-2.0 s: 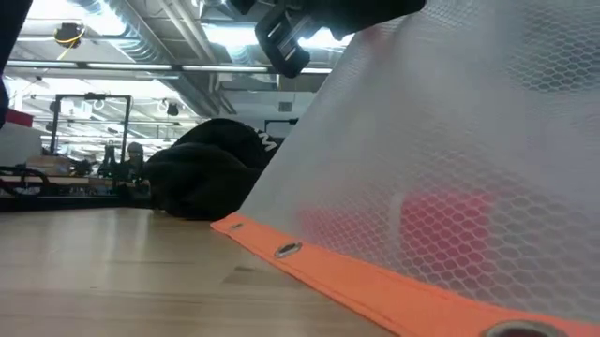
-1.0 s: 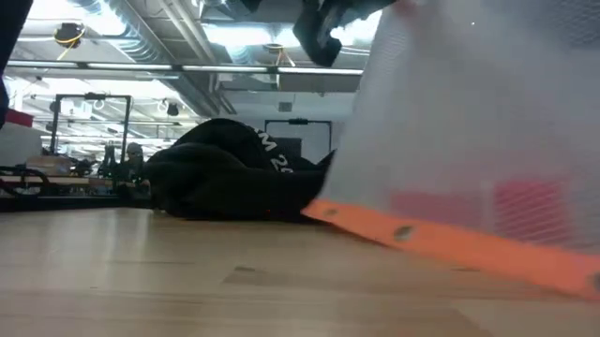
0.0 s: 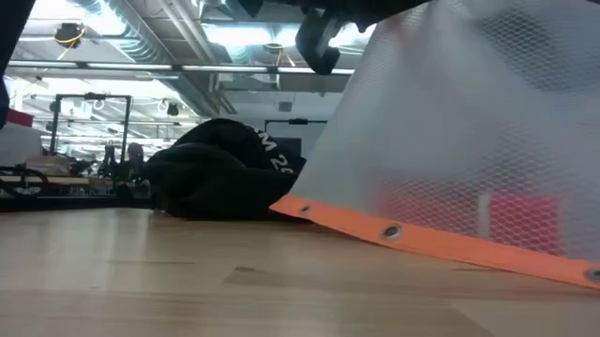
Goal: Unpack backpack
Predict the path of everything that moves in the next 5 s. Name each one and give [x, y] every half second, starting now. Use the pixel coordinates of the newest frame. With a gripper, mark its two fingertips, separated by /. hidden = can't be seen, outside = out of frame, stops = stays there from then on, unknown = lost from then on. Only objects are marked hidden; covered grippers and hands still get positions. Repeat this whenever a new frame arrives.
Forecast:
translucent mesh pouch with orange trim: [471, 146] [472, 151] [473, 156] [472, 161] [468, 165] [467, 167] [467, 167] [467, 167] [468, 167] [471, 163] [477, 160]

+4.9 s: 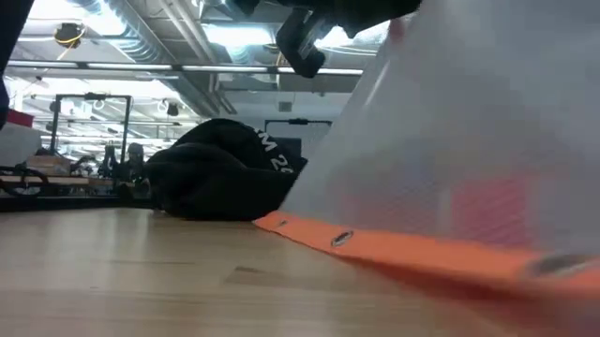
translucent mesh pouch with orange trim: [476, 157] [481, 172] [482, 176] [481, 174] [481, 174] [481, 174] [480, 175] [480, 175] [481, 176] [481, 177] [479, 182]

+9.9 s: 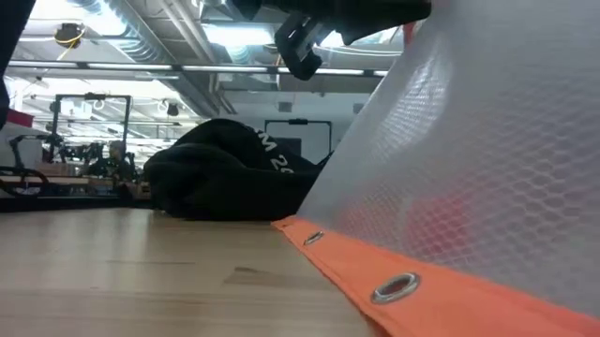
translucent mesh pouch with orange trim: [481, 183] [470, 171] [459, 158] [459, 172] [459, 177] [459, 176] [462, 180] stops
left gripper: [430, 12]/[428, 2] [428, 7]/[425, 1] [425, 1]/[422, 0] [425, 10]/[421, 2] [421, 21]/[419, 13] [421, 20]/[419, 12] [422, 17]/[420, 9] [422, 17]/[420, 9] [421, 18]/[419, 10] [422, 17]/[420, 9] [424, 14]/[422, 6]

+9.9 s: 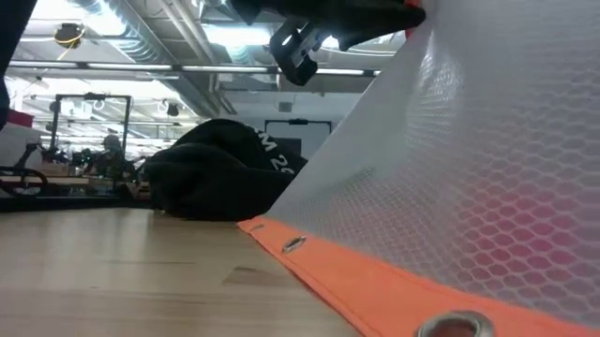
translucent mesh pouch with orange trim: [466, 185] [466, 185] [466, 185] [466, 185] [465, 186] [463, 186] [464, 186] [460, 185] [452, 184] stops

